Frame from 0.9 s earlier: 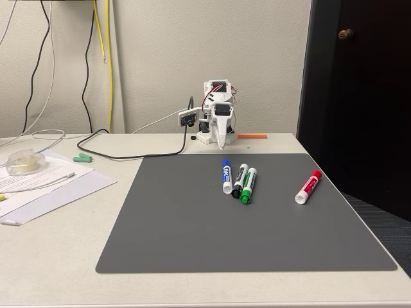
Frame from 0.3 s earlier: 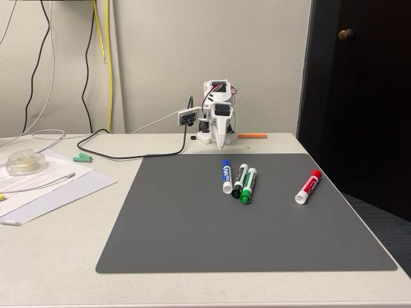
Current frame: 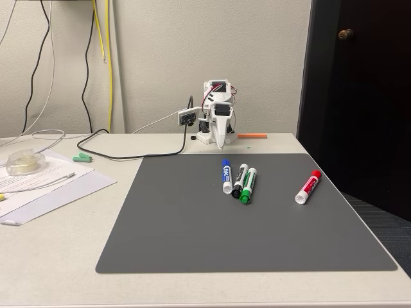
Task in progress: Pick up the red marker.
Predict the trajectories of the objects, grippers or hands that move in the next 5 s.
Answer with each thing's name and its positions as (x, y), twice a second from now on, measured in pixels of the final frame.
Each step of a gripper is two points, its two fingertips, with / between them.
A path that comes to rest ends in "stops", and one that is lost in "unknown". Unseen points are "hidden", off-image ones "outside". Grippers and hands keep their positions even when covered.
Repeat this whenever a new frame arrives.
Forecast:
white robot gripper: (221, 148)/(222, 150) (221, 148)/(222, 150) (221, 148)/(222, 150) (220, 133)/(220, 132) (233, 127)/(236, 124) (266, 137)/(270, 135) (278, 152)/(283, 150) (290, 166)/(296, 165) (302, 176)/(313, 175) (301, 180)/(322, 178) (297, 185)/(319, 184)

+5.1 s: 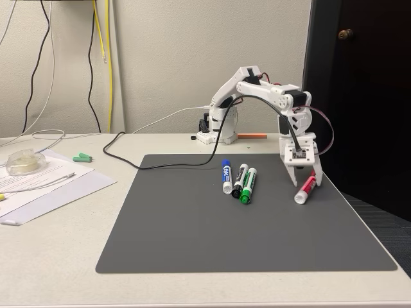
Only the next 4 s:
red marker: (307, 187) (303, 186) (301, 186) (299, 183) (287, 104) (237, 47) (224, 43) (221, 54) (220, 60)
white robot gripper: (296, 186)/(319, 185) (297, 187)/(313, 187) (297, 187)/(309, 188) (295, 184)/(307, 184) (284, 108)/(298, 105) (238, 52)/(244, 44) (226, 48)/(229, 39) (223, 59)/(225, 50) (223, 65)/(224, 55)

